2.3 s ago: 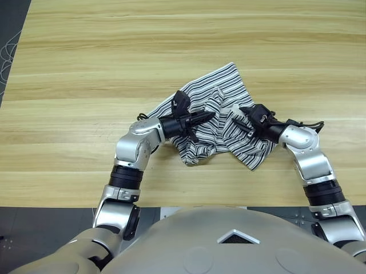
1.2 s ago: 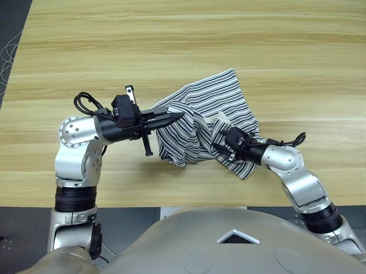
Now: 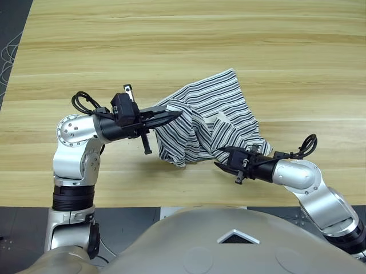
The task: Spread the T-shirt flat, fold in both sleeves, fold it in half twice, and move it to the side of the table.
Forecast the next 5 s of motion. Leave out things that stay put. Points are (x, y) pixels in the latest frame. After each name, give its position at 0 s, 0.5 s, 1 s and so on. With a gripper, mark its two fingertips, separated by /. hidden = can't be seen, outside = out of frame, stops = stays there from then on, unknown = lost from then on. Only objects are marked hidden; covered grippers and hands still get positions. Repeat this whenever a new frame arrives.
black and white striped T-shirt: (210, 120) (210, 120) (209, 119) (205, 109) (198, 87) (202, 65) (206, 20) (202, 67) (202, 94) (202, 99) (202, 99)
left gripper: (181, 111)/(183, 112) (179, 109)/(181, 111) (177, 107)/(180, 108) (168, 93)/(170, 94) (141, 42)/(143, 44) (141, 25)/(143, 27) outside (166, 85)/(166, 88) (159, 156)/(157, 167) (171, 128)/(170, 145) (195, 95)/(196, 109)
right gripper: (218, 149)/(214, 163) (221, 152)/(219, 160) (228, 148)/(227, 151) (249, 112)/(248, 114) (265, 74)/(263, 76) (271, 49)/(269, 51) outside (273, 67)/(272, 69) (275, 117)/(273, 126) (267, 104)/(263, 117) (238, 94)/(232, 108)

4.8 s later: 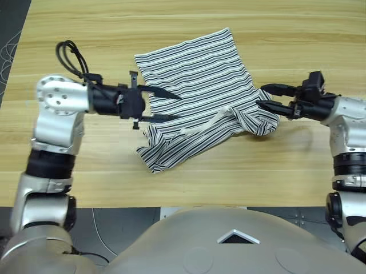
black and white striped T-shirt: (202, 99) (202, 98) (202, 96) (203, 98) (212, 101) (213, 102) (212, 103) (218, 104) (222, 106) (213, 110) (201, 116)
left gripper: (182, 99)/(181, 117) (196, 94)/(197, 108) (197, 93)/(199, 106) (196, 93)/(199, 105) (195, 92)/(197, 104) (204, 84)/(204, 98) (203, 107)/(202, 120) (188, 154)/(185, 164) (188, 154)/(183, 165) (186, 144)/(182, 156) (166, 134)/(163, 145)
right gripper: (261, 87)/(256, 102) (234, 92)/(229, 106) (229, 91)/(224, 103) (236, 124)/(235, 137) (267, 130)/(266, 143) (276, 103)/(274, 117) (258, 78)/(253, 91) (238, 69)/(231, 78) (242, 61)/(235, 71) (240, 50)/(230, 63) (257, 35)/(245, 49)

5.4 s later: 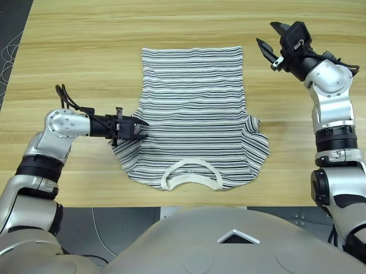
left gripper: (149, 125)/(148, 136) (152, 128)/(150, 140) (124, 116)/(126, 127) (112, 131)/(115, 140) (123, 140)/(126, 149) (125, 144)/(127, 147) (120, 138)/(122, 140) (114, 130)/(117, 132) (132, 128)/(133, 132) (154, 128)/(155, 134) (162, 107)/(162, 121)
right gripper: (271, 23)/(256, 38) (264, 26)/(251, 42) (261, 31)/(248, 47) (264, 36)/(251, 52) (265, 37)/(251, 53) (263, 41)/(250, 56) (260, 44)/(248, 58) (257, 46)/(245, 61) (253, 48)/(242, 63) (250, 51)/(238, 65) (250, 50)/(238, 65)

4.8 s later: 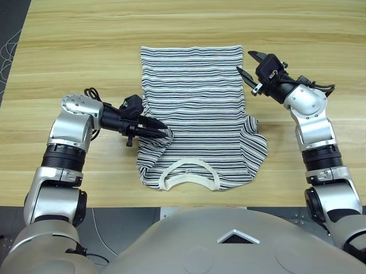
left gripper: (168, 127)/(168, 135) (131, 60)/(136, 73) (87, 1)/(100, 9) (87, 2)/(101, 10) (87, 4)/(102, 12) (90, 6)/(104, 15) (92, 8)/(107, 17) (95, 10)/(109, 19) (118, 60)/(126, 74) (140, 120)/(141, 137) (141, 174)/(133, 180)
right gripper: (248, 52)/(236, 66) (266, 78)/(256, 92) (282, 123)/(275, 136) (264, 135)/(257, 150) (259, 140)/(256, 146) (248, 141)/(246, 145) (236, 140)/(233, 147) (223, 139)/(220, 149) (249, 121)/(244, 142) (273, 112)/(266, 142) (244, 154)/(249, 175)

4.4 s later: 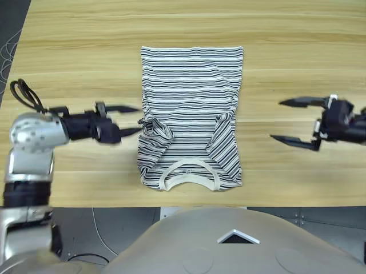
black and white striped T-shirt: (190, 117) (190, 118) (190, 118) (190, 118) (190, 118) (195, 117) (201, 116) (204, 114) (202, 110) (200, 107) (198, 102)
left gripper: (140, 110)/(143, 128) (141, 163)/(135, 172) (147, 166)/(145, 174) (145, 155)/(140, 171) (154, 150)/(150, 168) (163, 149)/(160, 163) (172, 148)/(168, 156) (174, 138)/(172, 143) (169, 115)/(168, 121) (163, 91)/(163, 99) (162, 80)/(163, 89)
right gripper: (278, 103)/(270, 135) (249, 146)/(252, 169) (237, 156)/(242, 177) (236, 153)/(240, 173) (230, 154)/(234, 172) (236, 153)/(239, 166) (245, 150)/(247, 157) (248, 139)/(249, 143) (242, 115)/(242, 120) (236, 90)/(234, 97) (233, 81)/(231, 88)

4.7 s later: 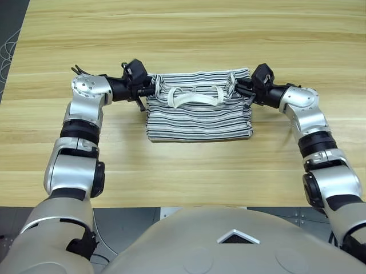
black and white striped T-shirt: (199, 106) (198, 100) (196, 94) (196, 95) (196, 105) (198, 112) (207, 109) (217, 106) (225, 103) (229, 100) (229, 100)
left gripper: (161, 82)/(162, 90) (163, 80)/(163, 88) (165, 78)/(165, 87) (163, 63)/(164, 71) (156, 28)/(159, 33) (150, 0)/(155, 4) (148, 1)/(153, 7) (147, 2)/(151, 9) (152, 6)/(156, 15) (165, 56)/(165, 67) (176, 124)/(172, 136)
right gripper: (233, 81)/(232, 87) (233, 82)/(231, 89) (232, 84)/(231, 90) (228, 89)/(226, 96) (217, 101)/(216, 107) (208, 108)/(208, 114) (210, 100)/(209, 105) (211, 91)/(209, 97) (219, 68)/(216, 74) (252, 70)/(250, 80) (283, 115)/(283, 131)

